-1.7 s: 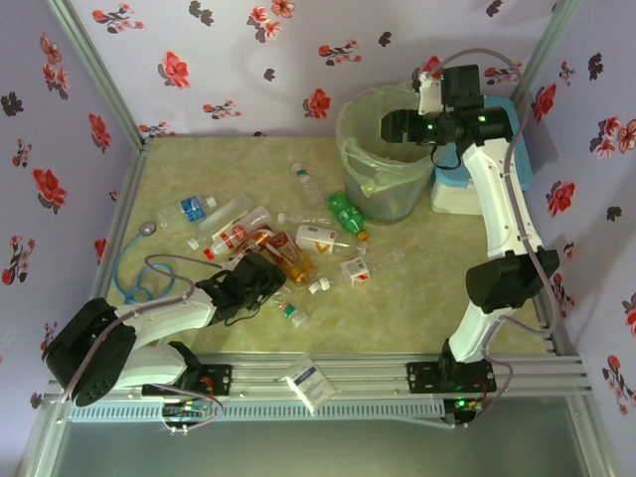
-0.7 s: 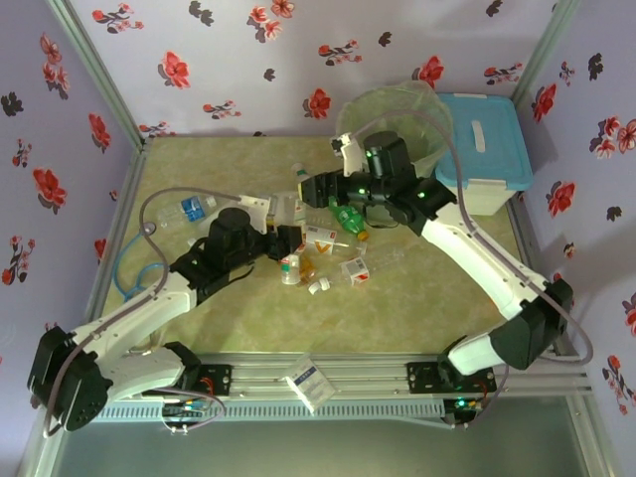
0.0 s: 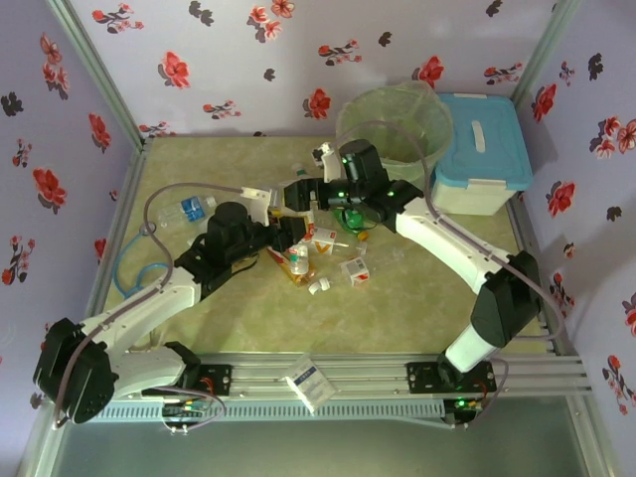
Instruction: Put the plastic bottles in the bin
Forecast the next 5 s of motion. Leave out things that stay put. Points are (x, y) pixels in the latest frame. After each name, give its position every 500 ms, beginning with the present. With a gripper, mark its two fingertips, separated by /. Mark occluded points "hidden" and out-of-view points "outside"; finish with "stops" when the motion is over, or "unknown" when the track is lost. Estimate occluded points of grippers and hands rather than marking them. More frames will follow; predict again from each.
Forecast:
clear bottle with red and green label: (299, 228) (300, 226) (315, 201) (353, 140) (393, 109) (400, 123) (396, 142) (398, 151) stops
robot's left gripper: (294, 214)/(307, 218) (295, 214)/(310, 217) (284, 210)/(310, 215) (265, 223)/(293, 226) (261, 234)/(289, 233) (241, 250)/(270, 242) (233, 258)/(263, 247) (233, 261)/(262, 250) (208, 243)/(243, 234) (154, 225)/(189, 211) (171, 229)/(180, 198)
robot's right gripper: (284, 197)/(305, 195) (285, 198)/(300, 197) (294, 189)/(310, 189) (329, 115)/(350, 113) (394, 76)/(419, 74) (383, 102)/(404, 98) (382, 134)/(405, 128) (380, 131)/(408, 124) (396, 101)/(432, 94) (397, 156)/(430, 155) (403, 171)/(436, 170)

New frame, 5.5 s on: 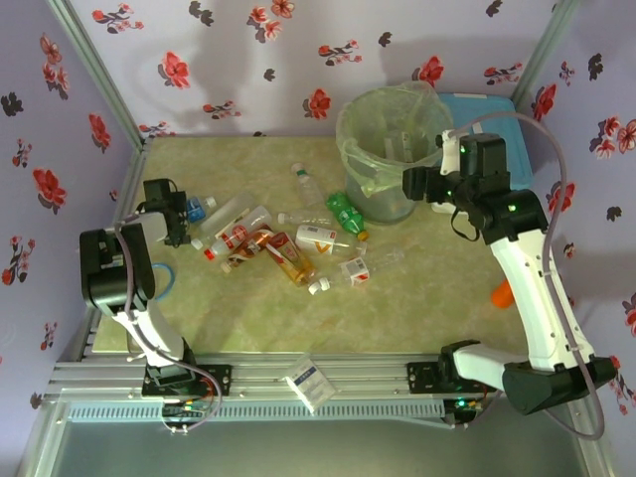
clear bottle with blue label: (186, 211) (184, 218) (200, 207) (253, 199) (279, 199) (288, 196) (290, 193) (305, 183) (346, 143) (392, 103) (393, 132)
robot's left gripper: (183, 232)/(180, 202) (183, 232)/(178, 210) (172, 198)/(172, 178) (252, 192)/(261, 180) (282, 197)/(289, 187) (288, 196)/(295, 186) (292, 190)/(298, 180) (289, 190)/(299, 174) (246, 196)/(263, 179) (224, 233)/(247, 216) (209, 253)/(236, 235)
robot's right gripper: (410, 176)/(444, 173) (412, 179)/(446, 176) (402, 165)/(434, 160) (322, 179)/(345, 172) (291, 204)/(310, 201) (286, 207)/(305, 206) (287, 210)/(302, 210) (297, 206)/(311, 207) (335, 153)/(353, 152) (382, 124)/(403, 124) (382, 146)/(402, 142)

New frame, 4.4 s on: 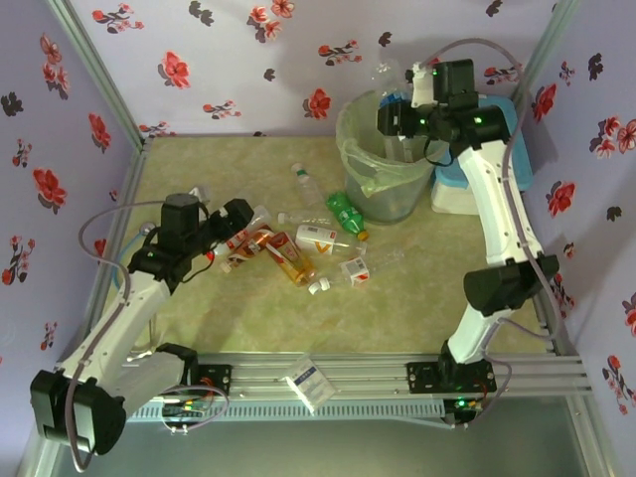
clear bottle with blue label: (392, 97) (393, 126) (394, 155) (397, 154) (399, 154) (399, 154) (399, 154) (399, 154) (399, 154) hidden (399, 154)
amber bottle with red label: (291, 259) (291, 259) (291, 259) (291, 259) (291, 259) (291, 259) (291, 260) (292, 261) (295, 236) (291, 212) (295, 210)
robot's left gripper: (226, 226)/(249, 209) (210, 252)/(237, 234) (208, 256)/(236, 238) (207, 250)/(236, 234) (209, 255)/(240, 243) (266, 269)/(287, 248) (286, 284)/(303, 260) (292, 282)/(305, 263) (298, 256)/(312, 243) (284, 218)/(300, 216) (295, 220)/(308, 220)
robot's right gripper: (381, 119)/(403, 119) (384, 141)/(405, 137) (375, 164)/(397, 158) (375, 162)/(400, 156) (400, 122)/(429, 120) (399, 137)/(429, 137) (400, 139)/(431, 138) (399, 143)/(429, 142) (384, 145)/(414, 141) (323, 182)/(347, 174) (284, 198)/(310, 191)

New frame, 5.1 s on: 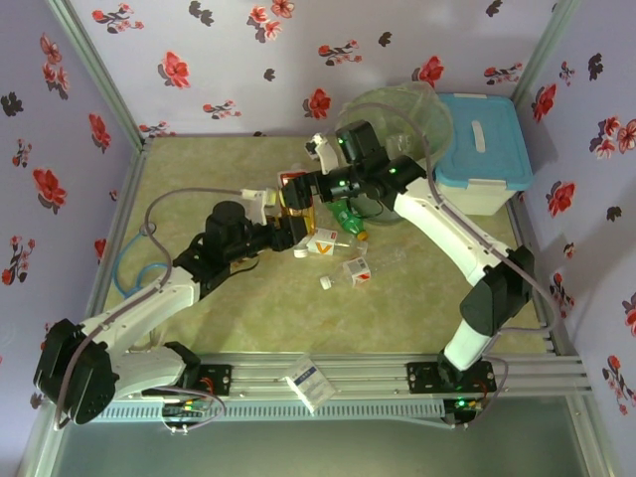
amber bottle with red label: (296, 211) (327, 172) (358, 132) (390, 93) (407, 122) (414, 137) (414, 143) stops
robot's left gripper: (297, 220)/(309, 220) (297, 217)/(306, 215) (293, 217)/(308, 215) (281, 223)/(296, 219) (270, 230)/(286, 226) (269, 234)/(286, 228) (270, 235)/(287, 228) (237, 234)/(269, 231) (224, 251)/(257, 254) (230, 251)/(259, 255) (238, 256)/(264, 260)
robot's right gripper: (282, 198)/(308, 191) (282, 197)/(297, 195) (297, 153)/(313, 151) (379, 83)/(401, 83) (405, 109)/(429, 105) (396, 140)/(430, 129) (395, 135)/(430, 125) (400, 113)/(439, 108) (400, 160)/(437, 159) (400, 169)/(436, 168) (400, 170)/(436, 170)

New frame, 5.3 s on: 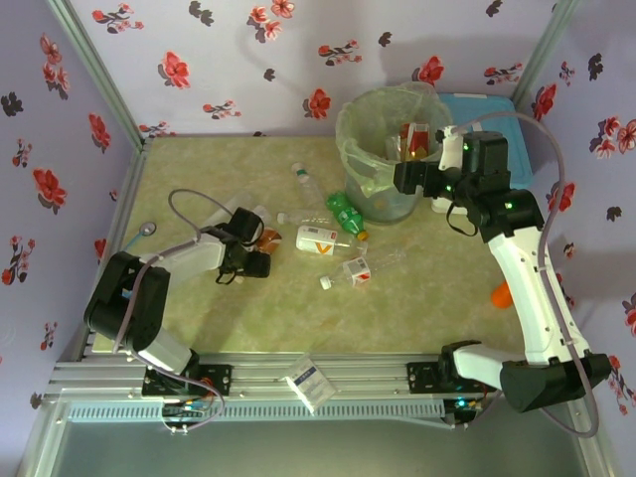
brown coffee bottle: (258, 254) (254, 251) (271, 229) (287, 206) (298, 205) (298, 204) (322, 165) (351, 144) (383, 136) (378, 142) (372, 156)
robot's left gripper: (238, 267)/(262, 269) (246, 268)/(258, 269) (260, 246)/(272, 246) (289, 226)/(297, 227) (300, 226)/(308, 227) (301, 223)/(310, 225) (278, 219)/(301, 223) (252, 238)/(280, 236) (250, 250)/(277, 246) stops
robot's right gripper: (400, 169)/(436, 169) (400, 169)/(436, 169) (375, 173)/(404, 170) (313, 186)/(335, 184) (293, 186)/(308, 186) (296, 184)/(304, 185) (311, 158)/(319, 159) (378, 93)/(390, 93) (396, 95)/(409, 95) (368, 129)/(380, 128) (357, 155)/(370, 154)

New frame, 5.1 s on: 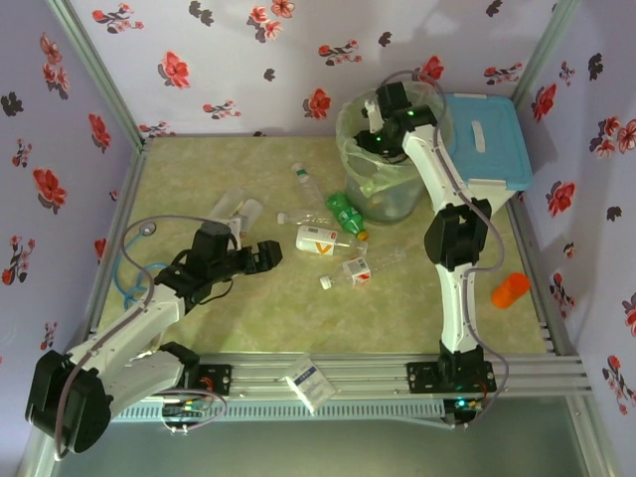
amber bottle with red label: hidden (418, 149) (415, 151) (409, 153) (407, 155) (410, 158) (413, 160) (414, 161) (414, 161) hidden hidden
clear square bottle with white cap: (221, 217) (221, 217) (221, 217) (221, 217) (221, 217) (221, 217) (221, 217) (216, 215) (209, 212) (226, 197) (273, 194)
robot's left gripper: (251, 254)/(279, 249) (253, 255)/(280, 250) (253, 255)/(280, 250) (252, 255)/(280, 250) (253, 253)/(281, 248) (201, 234)/(237, 229) (189, 232)/(222, 229) (201, 221)/(225, 220) (206, 221)/(223, 220) (206, 201)/(223, 200) (263, 197)/(277, 202)
robot's right gripper: (355, 155)/(373, 153) (370, 136)/(399, 133) (409, 128)/(426, 128) (389, 132)/(404, 132) (386, 131)/(409, 131) (397, 130)/(427, 130) (402, 164)/(430, 165) (406, 165)/(434, 166) (406, 166)/(434, 167) (376, 155)/(403, 153) (297, 158)/(325, 154)

